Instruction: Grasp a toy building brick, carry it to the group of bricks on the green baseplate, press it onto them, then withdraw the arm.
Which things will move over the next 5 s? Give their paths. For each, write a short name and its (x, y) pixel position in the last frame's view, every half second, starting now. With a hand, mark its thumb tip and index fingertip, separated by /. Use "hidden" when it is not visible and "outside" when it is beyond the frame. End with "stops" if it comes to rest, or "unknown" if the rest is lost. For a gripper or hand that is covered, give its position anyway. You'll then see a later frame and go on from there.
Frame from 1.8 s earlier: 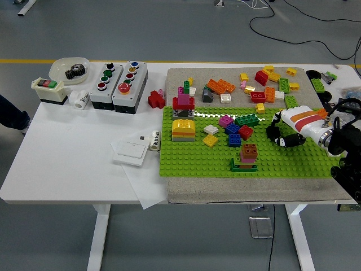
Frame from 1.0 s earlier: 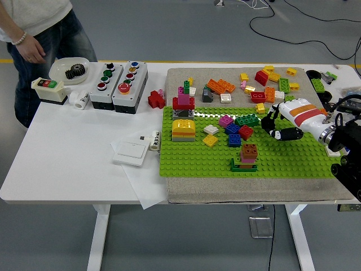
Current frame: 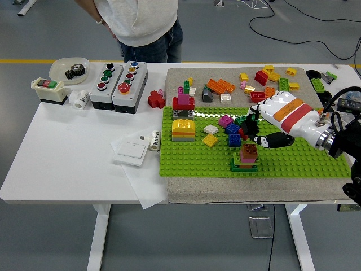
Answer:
black toy brick: (250, 128) (250, 137) (249, 144) (247, 146) (247, 146) (248, 146) (249, 143) stops
white and black robot hand: (251, 137)/(248, 121) (252, 146)/(248, 130) (251, 153)/(247, 136) (248, 154)/(245, 138) (248, 154)/(246, 138) (249, 155)/(248, 138) (250, 153)/(249, 136) stops

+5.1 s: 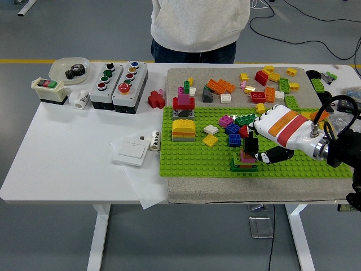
white and black robot hand: (251, 154)/(250, 137) (252, 155)/(251, 139) (252, 155)/(251, 139) (253, 155)/(250, 138) (252, 157)/(249, 136) (247, 156)/(241, 124) (238, 147)/(233, 114) (233, 146)/(231, 128) (231, 145)/(229, 131) (231, 151)/(230, 137) (233, 162)/(233, 147)

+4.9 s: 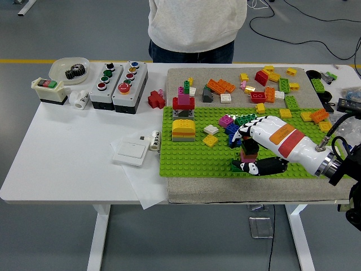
white and black robot hand: (232, 162)/(232, 148) (237, 160)/(237, 145) (239, 160)/(240, 144) (240, 161)/(242, 145) (241, 161)/(244, 146) (241, 161)/(244, 146) (242, 161)/(244, 146) (243, 161)/(244, 145) (242, 161)/(243, 145) (241, 161)/(242, 145) (240, 160)/(241, 144)

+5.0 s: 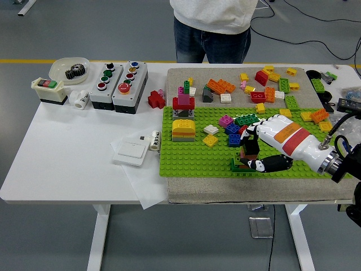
white and black robot hand: (240, 160)/(241, 144) (240, 160)/(241, 144) (240, 160)/(241, 144) (240, 159)/(241, 143) (240, 158)/(240, 142) (239, 137)/(240, 123) (240, 132)/(240, 119) (239, 150)/(239, 134) (240, 158)/(241, 144) (243, 160)/(244, 146) (243, 160)/(244, 147)

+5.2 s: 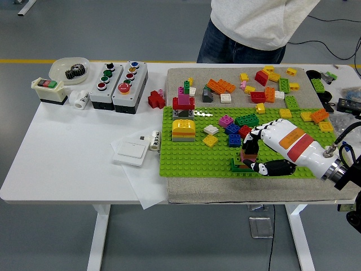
white and black robot hand: (243, 161)/(244, 147) (243, 161)/(244, 148) (242, 163)/(243, 149) (241, 163)/(242, 149) (240, 163)/(240, 149) (239, 162)/(238, 149) (237, 162)/(237, 149) (237, 162)/(237, 150) (237, 162)/(236, 149) (240, 147)/(240, 132) (258, 95)/(258, 78)
human hand on the left: outside outside outside outside outside outside outside outside outside (127, 24)/(123, 29) (48, 8)/(42, 9)

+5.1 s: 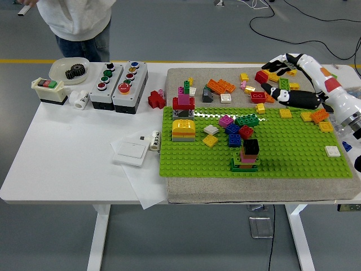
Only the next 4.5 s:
white and black robot hand: (261, 85)/(262, 68) (339, 70)/(309, 55) (352, 89)/(327, 70) (353, 95)/(330, 76) (354, 95)/(331, 76) (357, 95)/(335, 75) (359, 96)/(337, 76) stops

